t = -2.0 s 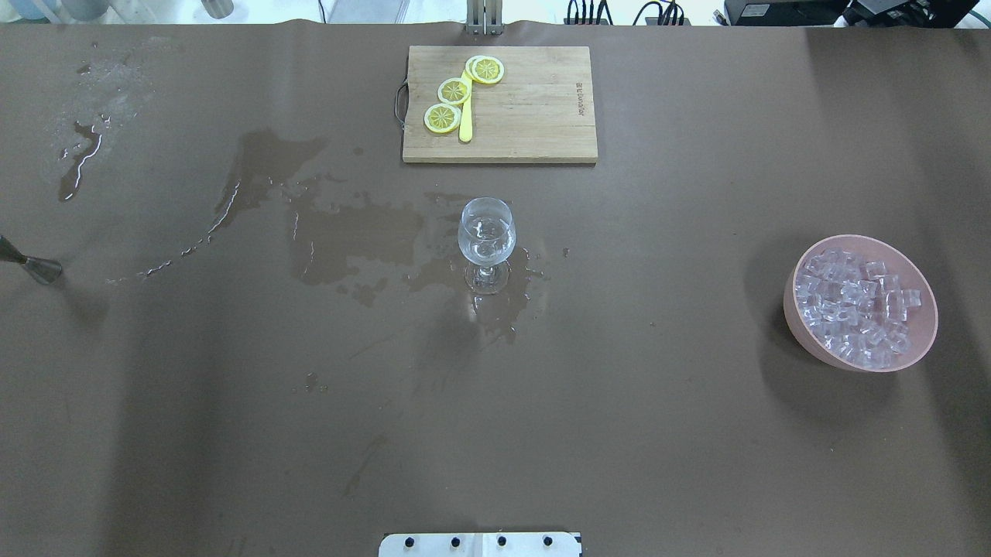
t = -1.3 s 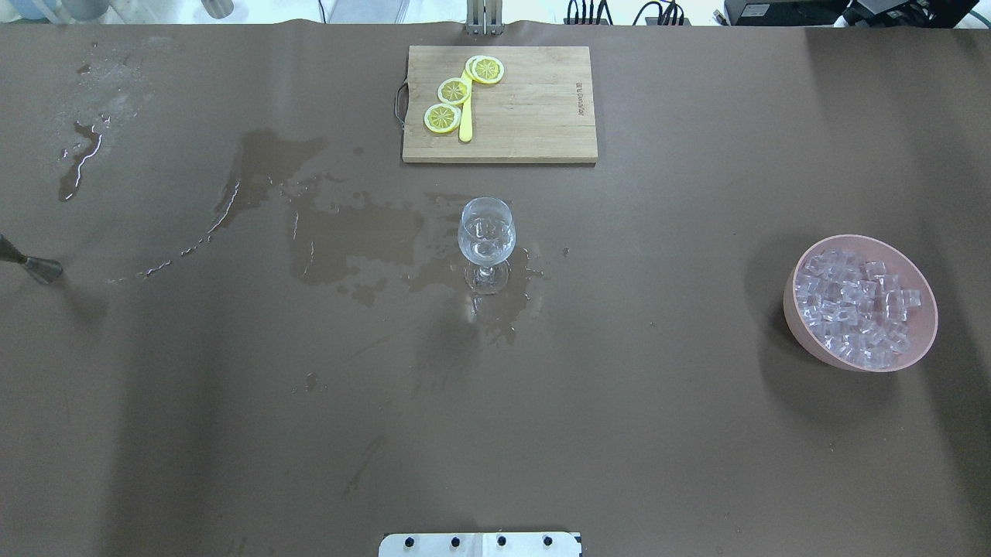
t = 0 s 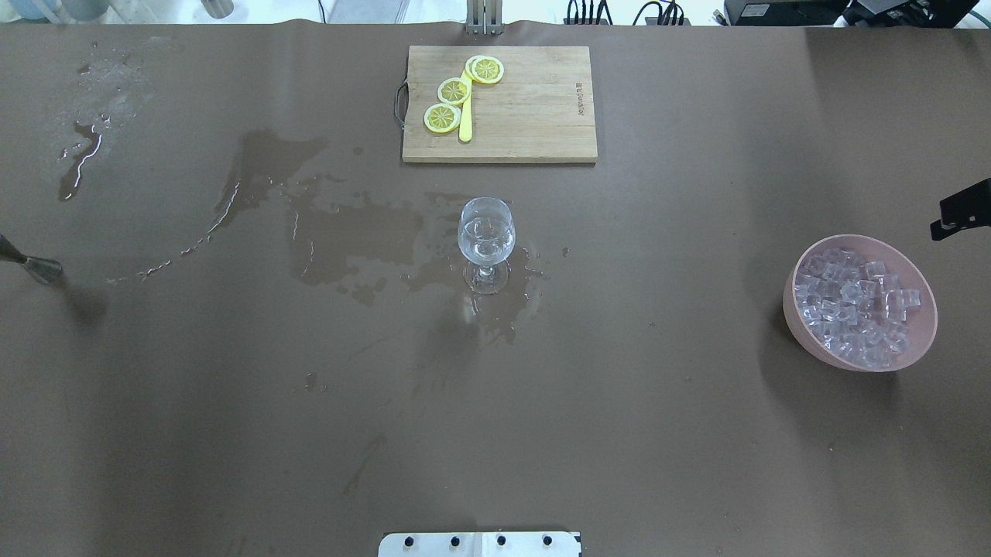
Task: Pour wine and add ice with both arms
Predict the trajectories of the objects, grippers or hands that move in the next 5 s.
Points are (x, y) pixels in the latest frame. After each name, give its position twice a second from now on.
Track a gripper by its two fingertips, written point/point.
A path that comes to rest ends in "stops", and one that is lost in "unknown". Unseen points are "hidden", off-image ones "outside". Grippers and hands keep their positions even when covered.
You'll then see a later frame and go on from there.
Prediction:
robot's right gripper: (941, 233)/outside (901, 247)/(969, 253) (857, 266)/(919, 274) (852, 278)/(912, 286) (844, 286)/(901, 296) (831, 296)/(879, 304) (827, 302)/(872, 309) (834, 306)/(867, 311) (843, 295)/(867, 299) (840, 293)/(868, 297) (831, 300)/(862, 304)

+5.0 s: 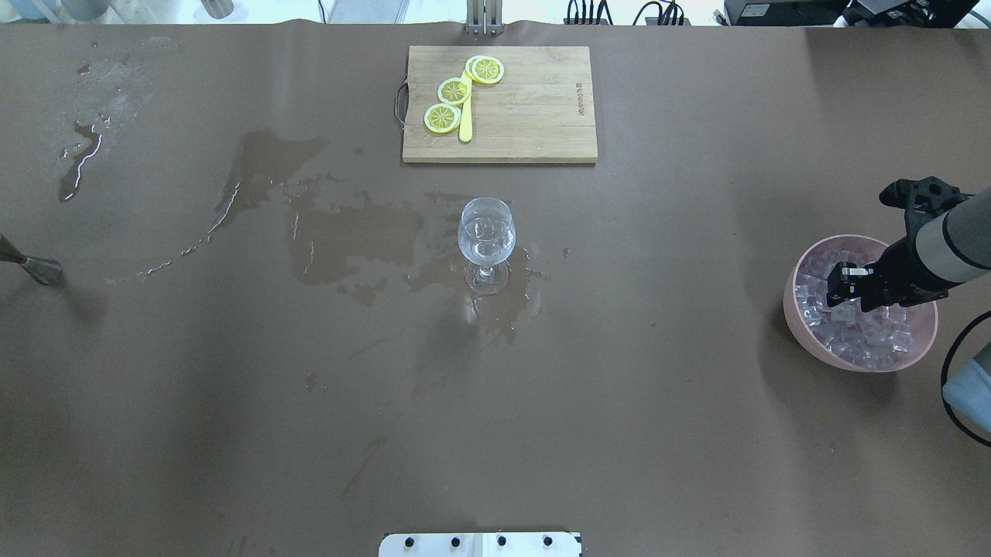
robot's left gripper: outside outside outside outside outside outside outside outside/(13, 296) outside/(28, 288) stops
robot's right gripper: (831, 299)/(862, 304) (828, 304)/(859, 308) (832, 306)/(855, 309) (835, 308)/(852, 310) (835, 308)/(854, 310) (831, 306)/(858, 309) (839, 305)/(845, 306) (844, 298)/(847, 299) (831, 298)/(862, 303) (832, 294)/(878, 301) (841, 287)/(881, 294)

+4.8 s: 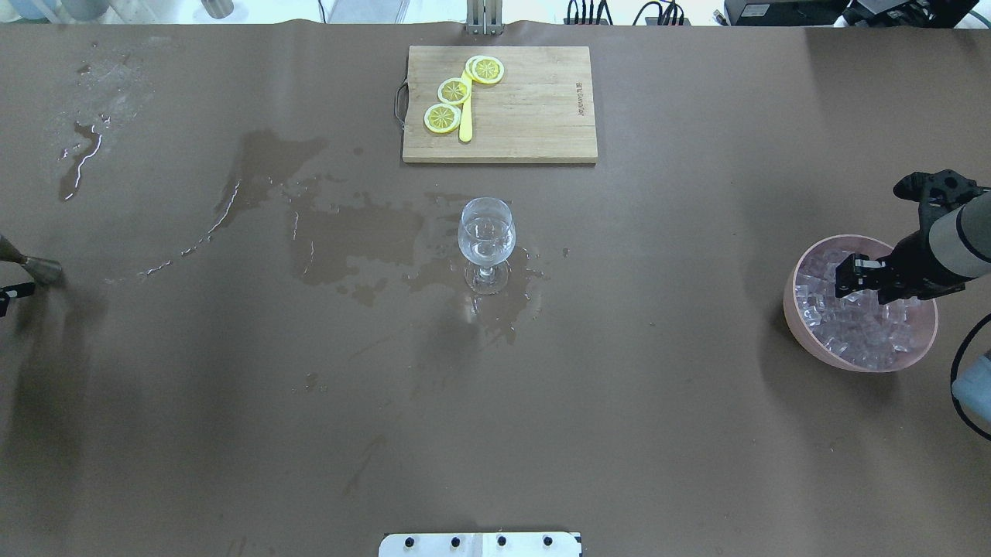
clear ice cube: (852, 292) (852, 292) (852, 292) (854, 296) (848, 296) (852, 290) (858, 284) (865, 278) (872, 268) (873, 259) (872, 254)
robot's left gripper: (1, 252)/(34, 288) (7, 251)/(39, 287) (7, 257)/(40, 292) (7, 248)/(41, 282) (5, 241)/(41, 274) (11, 243)/(47, 275) (18, 244)/(51, 273) (19, 246)/(49, 272) (19, 248)/(45, 271) (21, 245)/(45, 266) (24, 243)/(44, 261)
robot's right gripper: (839, 290)/(881, 296) (843, 288)/(878, 293) (841, 291)/(875, 295) (846, 291)/(871, 294) (842, 288)/(857, 290) (844, 283)/(859, 285) (850, 275)/(865, 277) (858, 272)/(874, 274) (868, 258)/(884, 260) (868, 248)/(884, 249) (866, 245)/(882, 246)

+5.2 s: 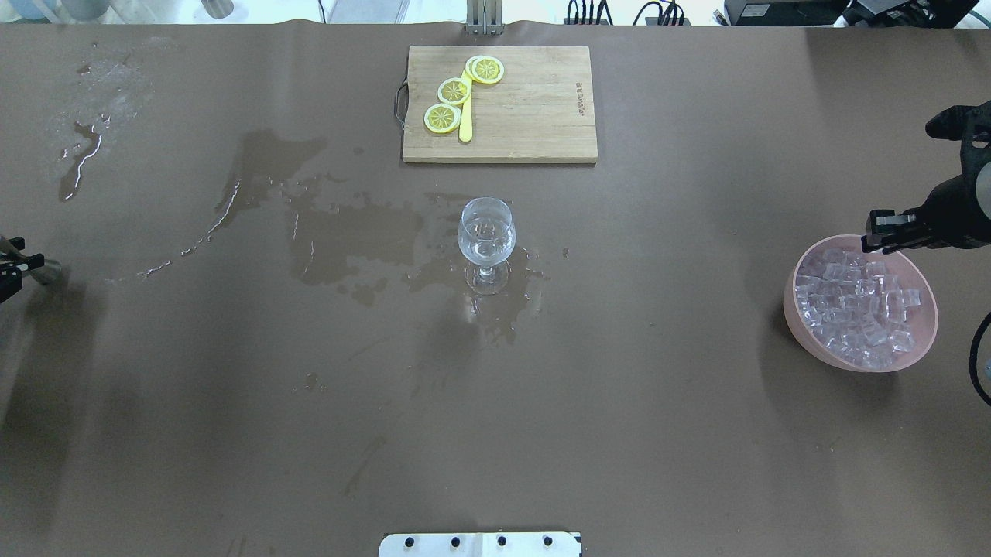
steel jigger: (25, 260) (24, 258) (24, 255) (27, 246) (29, 237) (37, 224) (77, 192) (132, 148) (174, 136) (216, 123) (260, 112)
clear ice cube: (873, 252) (875, 251) (877, 251) (877, 250) (878, 249) (878, 249) (882, 248) (889, 243) (895, 241) (901, 239) (906, 237)
robot's left gripper: (24, 243)/(44, 260) (28, 244)/(43, 257) (31, 246)/(42, 255) (32, 246)/(42, 254) (36, 238)/(45, 246) (55, 221)/(64, 228) (97, 190)/(105, 196) (150, 148)/(159, 153) (198, 108)/(207, 111) (235, 107)/(244, 110) (278, 113)/(288, 119)
robot's right gripper: (867, 244)/(883, 245) (867, 243)/(883, 243) (870, 242)/(887, 243) (872, 242)/(888, 243) (872, 242)/(888, 243) (872, 242)/(888, 242) (877, 241)/(893, 242) (887, 238)/(903, 239) (891, 234)/(907, 236) (896, 230)/(913, 231) (907, 236)/(923, 235)

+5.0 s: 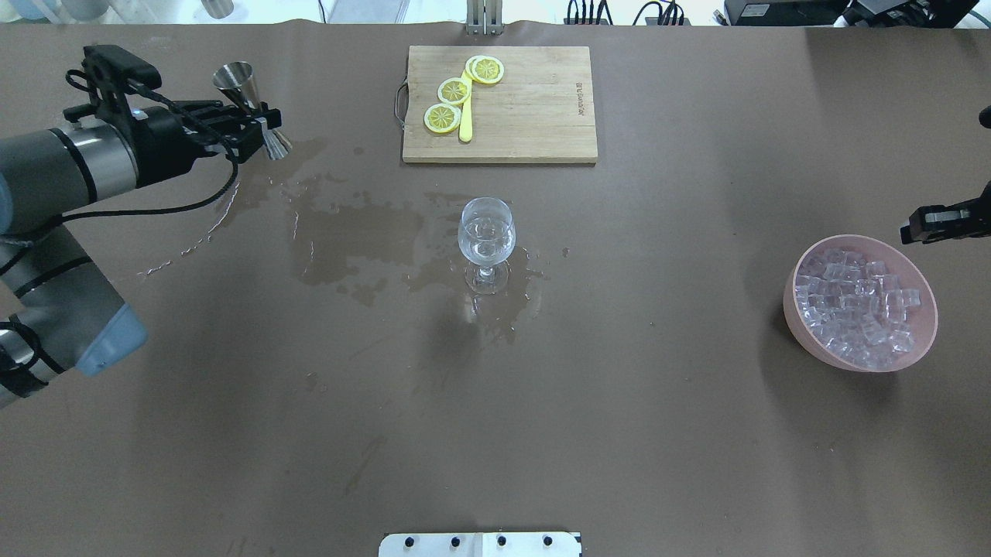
steel jigger: (254, 111) (312, 114) (363, 126) (388, 143) (405, 165) (412, 170) (419, 173) (426, 176) (426, 172) (423, 166) (437, 180)
robot's left gripper: (272, 111)/(282, 117) (327, 118)/(338, 126) (374, 131)/(385, 140) (394, 138)/(405, 150) (410, 162)/(420, 174) (424, 180)/(433, 194) (430, 170)/(438, 185) (428, 166)/(436, 180) (430, 163)/(437, 177) (424, 155)/(431, 169) (435, 165)/(441, 179)

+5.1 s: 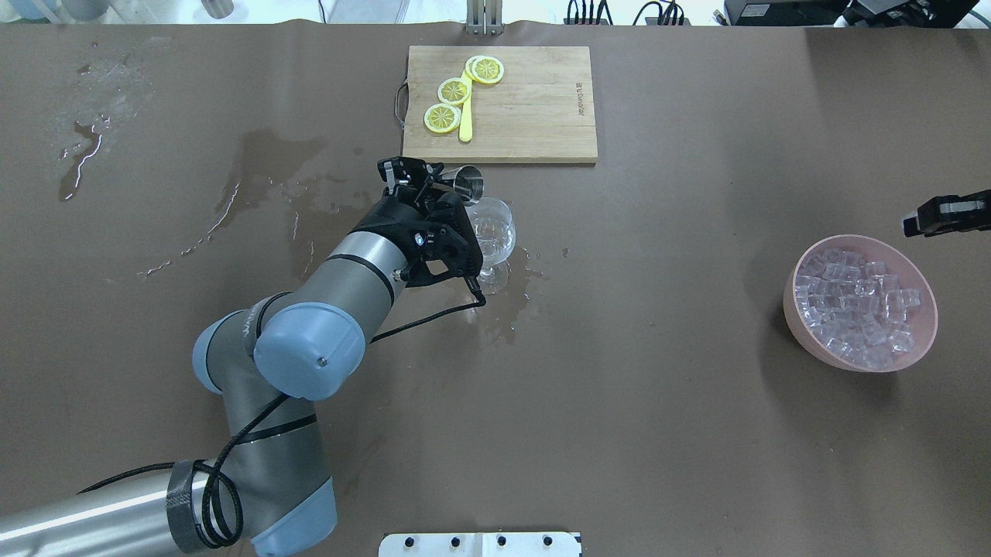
steel jigger: (440, 183) (446, 190) (441, 178) (430, 168) (422, 164) (420, 164) (426, 167) (427, 165) (425, 163) (432, 168) (437, 167)
clear ice cube: (906, 224) (906, 224) (906, 224) (906, 224) (906, 224) (906, 224) (905, 223) (902, 219) (899, 216) (894, 209) (889, 204)
robot's left gripper: (439, 168)/(444, 182) (446, 174)/(450, 188) (443, 158)/(446, 173) (429, 146)/(432, 160) (421, 146)/(423, 160) (419, 144)/(421, 158) (425, 147)/(426, 161) (429, 148)/(430, 161) (423, 142)/(424, 155) (430, 147)/(430, 160) (435, 145)/(434, 159)
robot's right gripper: (909, 227)/(925, 227) (909, 227)/(924, 227) (909, 227)/(924, 227) (909, 227)/(925, 227) (910, 227)/(925, 227) (910, 227)/(925, 227) (910, 227)/(925, 227) (905, 223)/(920, 222) (902, 220)/(917, 220) (896, 213)/(911, 213) (891, 209)/(906, 209)

